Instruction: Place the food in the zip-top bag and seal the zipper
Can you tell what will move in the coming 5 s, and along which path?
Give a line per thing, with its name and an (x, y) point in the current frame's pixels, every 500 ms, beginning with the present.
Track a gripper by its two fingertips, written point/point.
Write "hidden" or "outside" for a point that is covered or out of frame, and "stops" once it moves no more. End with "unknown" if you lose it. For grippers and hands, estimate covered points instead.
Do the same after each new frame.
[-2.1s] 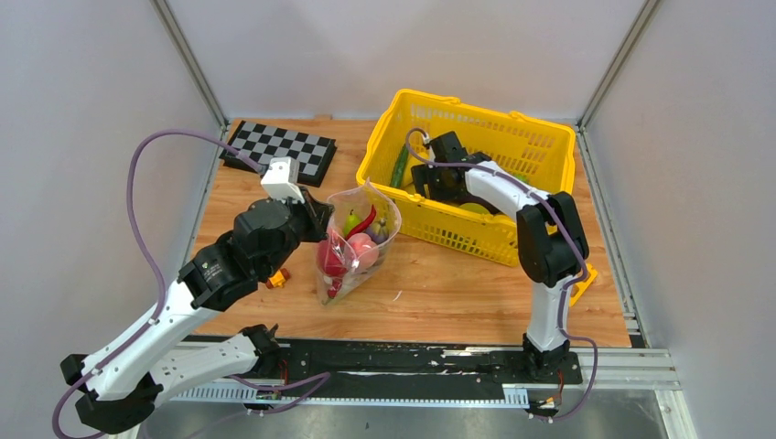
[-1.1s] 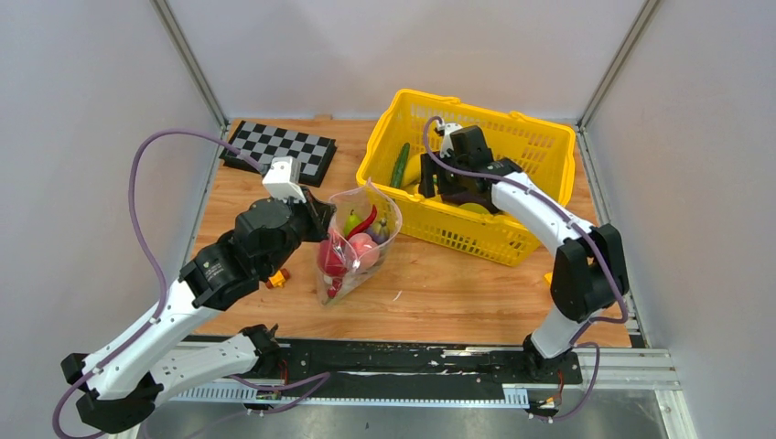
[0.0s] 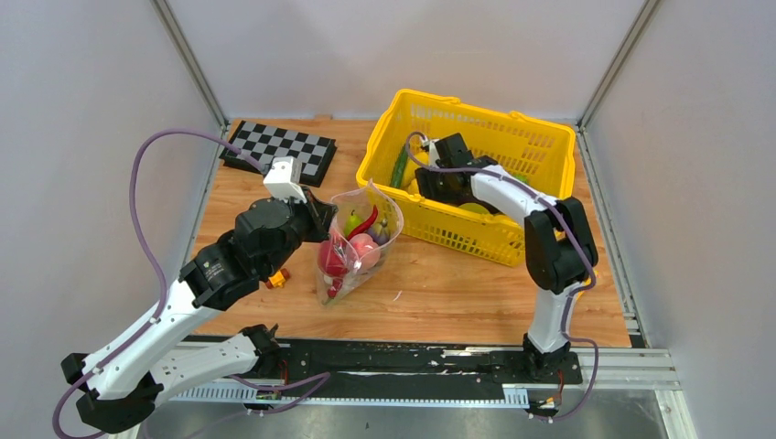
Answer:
yellow bell pepper: (423, 184) (432, 166) (418, 173) (388, 194) (375, 210) (368, 219) (357, 225) stops
robot's left gripper: (336, 206)/(336, 206) (336, 206)/(336, 206) (341, 205)/(341, 205) (343, 205)/(343, 205) (344, 205)/(344, 205) (345, 205)/(345, 205) (347, 205)/(347, 205) (346, 205)/(346, 205) (348, 205)/(348, 205) (350, 206)/(350, 206) (361, 212)/(369, 214)
robot's right gripper: (424, 205)/(439, 200) (433, 180)/(450, 176) (425, 178)/(439, 172) (392, 217)/(398, 201) (384, 229)/(395, 208) (380, 229)/(387, 215) (364, 234)/(370, 221) (393, 212)/(411, 185) (396, 223)/(417, 209) (399, 222)/(403, 219) (396, 216)/(397, 216)

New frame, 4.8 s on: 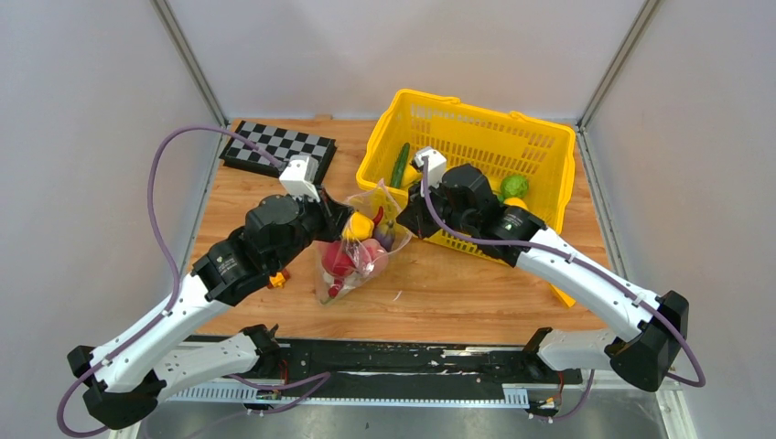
clear zip-top bag: (360, 241) (367, 244) (375, 246) (376, 250) (402, 272) (409, 276) (406, 273) (399, 270) stops
yellow bell pepper: (356, 228) hidden hidden (359, 244) (385, 281) (401, 289) (387, 286) (374, 282) stops
robot's left gripper: (353, 208)/(353, 208) (371, 216)/(388, 223) (380, 213)/(395, 222) (344, 197)/(369, 210) (328, 188)/(354, 206) (371, 220)/(387, 246) (360, 216)/(375, 248) (361, 219)/(374, 254) (351, 220)/(359, 263) (355, 221)/(360, 259) (363, 239)/(363, 243)
robot's right gripper: (398, 219)/(398, 218) (392, 215)/(393, 214) (390, 212)/(391, 211) (393, 219)/(393, 218) (402, 235)/(402, 234) (395, 222)/(395, 220) (393, 218)/(393, 216) (392, 220)/(392, 217) (392, 219)/(391, 216) stops

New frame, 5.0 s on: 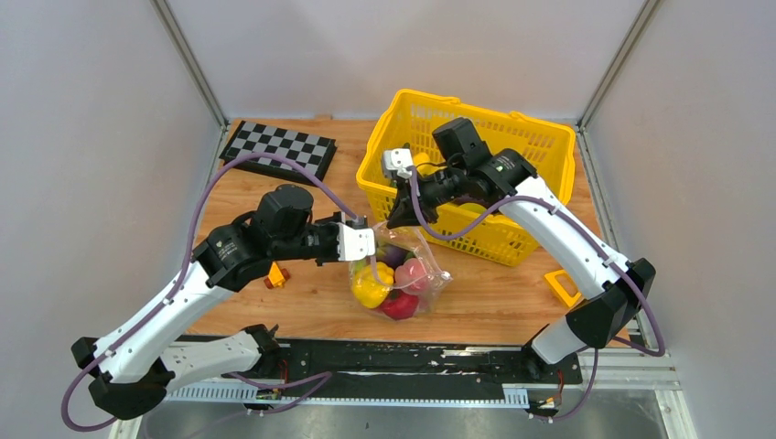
clear zip-top bag: (396, 272) (396, 266) (395, 259) (394, 253) (393, 252) (392, 253) (391, 255) (390, 255) (389, 251) (389, 251) (387, 257)
yellow bell pepper: (372, 284) (372, 276) (373, 268) (373, 261) (373, 260) (370, 261) stops
robot's left gripper: (363, 240)/(363, 241) (356, 231)/(356, 231) (348, 217)/(348, 217) (346, 212)/(346, 212) (346, 212)/(346, 212) (345, 212)/(345, 212) (344, 212)/(344, 212) (344, 211)/(344, 211) (337, 201)/(352, 220) (335, 181)/(361, 218) (408, 184)/(418, 226)
robot's right gripper: (388, 225)/(388, 222) (394, 232)/(395, 204) (439, 231)/(456, 200) (436, 250)/(451, 223) (429, 255)/(438, 236) (427, 255)/(430, 245) (425, 259)/(429, 245) (428, 257)/(429, 255) (426, 251)/(427, 250) (425, 243)/(425, 242) (426, 244)/(426, 243)

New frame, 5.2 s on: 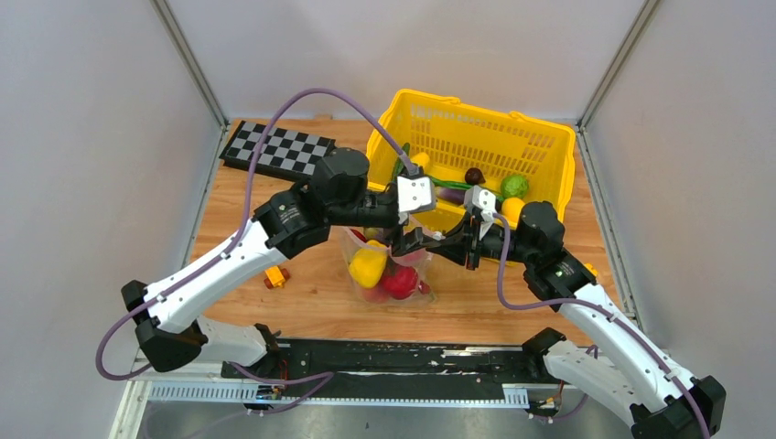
yellow bell pepper: (367, 266) (369, 268) (370, 271) (372, 273) (372, 274) (372, 275) (374, 276) (376, 276) (377, 275) (379, 275) (384, 273)
robot's left gripper: (435, 204)/(439, 242) (440, 222)/(441, 245) (440, 237)/(440, 238) (436, 235)/(436, 236) (427, 234)/(427, 236) (429, 236)/(430, 237) (429, 234)/(429, 236) (411, 234)/(411, 235) (395, 234)/(395, 235) (411, 234)/(411, 235) (417, 234)/(417, 235)
robot's right gripper: (426, 246)/(426, 245) (425, 247)/(426, 246) (426, 246)/(426, 245) (427, 244)/(427, 243) (426, 244)/(426, 243) (423, 248)/(425, 236) (424, 239)/(424, 238) (426, 234)/(427, 233) (426, 236)/(427, 234) (419, 244)/(424, 215) (419, 234)/(421, 225)

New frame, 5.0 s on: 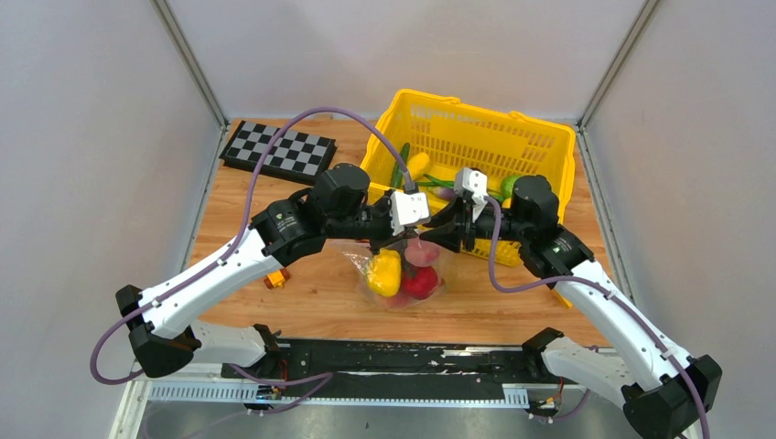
yellow bell pepper: (384, 273) (386, 271) (388, 269) (392, 265) (395, 264) (395, 265) (393, 268) (395, 266) stops
robot's left gripper: (417, 234)/(417, 235) (413, 231)/(414, 232) (390, 231)/(391, 232) (382, 223)/(382, 224) (400, 225)/(400, 226) (401, 226)/(401, 227) (395, 229)/(396, 230) (384, 226)/(385, 227) (368, 222)/(369, 223) stops
robot's right gripper: (419, 235)/(421, 225) (422, 230)/(423, 228) (427, 224)/(427, 222) (425, 230)/(428, 221) (416, 226)/(422, 200) (404, 236)/(405, 226) (404, 231)/(404, 230) (409, 227)/(409, 225) stops

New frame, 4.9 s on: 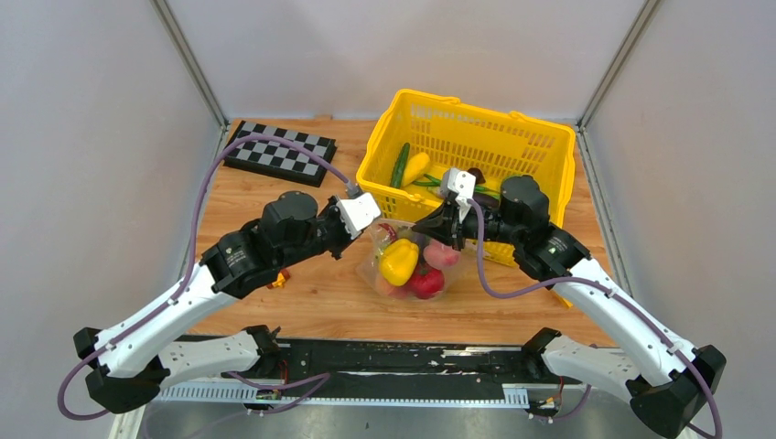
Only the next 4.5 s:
clear zip-top bag: (411, 260) (412, 260) (412, 260) (412, 260) (412, 260) (411, 261) (410, 264) (409, 282) (415, 313) (418, 334)
yellow bell pepper: (399, 263) (400, 263) (400, 263) (399, 263) (399, 263) (397, 265) (395, 267) (393, 292) (399, 328) (403, 352)
robot's left gripper: (367, 221)/(367, 223) (374, 223)/(374, 223) (369, 221)/(370, 222) (366, 222)/(367, 222) (349, 201)/(368, 229) (318, 177)/(352, 202) (300, 175)/(340, 191) (301, 179)/(341, 193) (311, 195)/(348, 205) (334, 222)/(367, 232)
robot's right gripper: (413, 226)/(413, 224) (414, 226)/(414, 225) (414, 226)/(414, 225) (414, 226)/(414, 225) (413, 226)/(414, 225) (417, 217)/(418, 216) (416, 220)/(417, 219) (397, 273)/(397, 272) (395, 303)/(394, 296) (397, 275)/(401, 259)

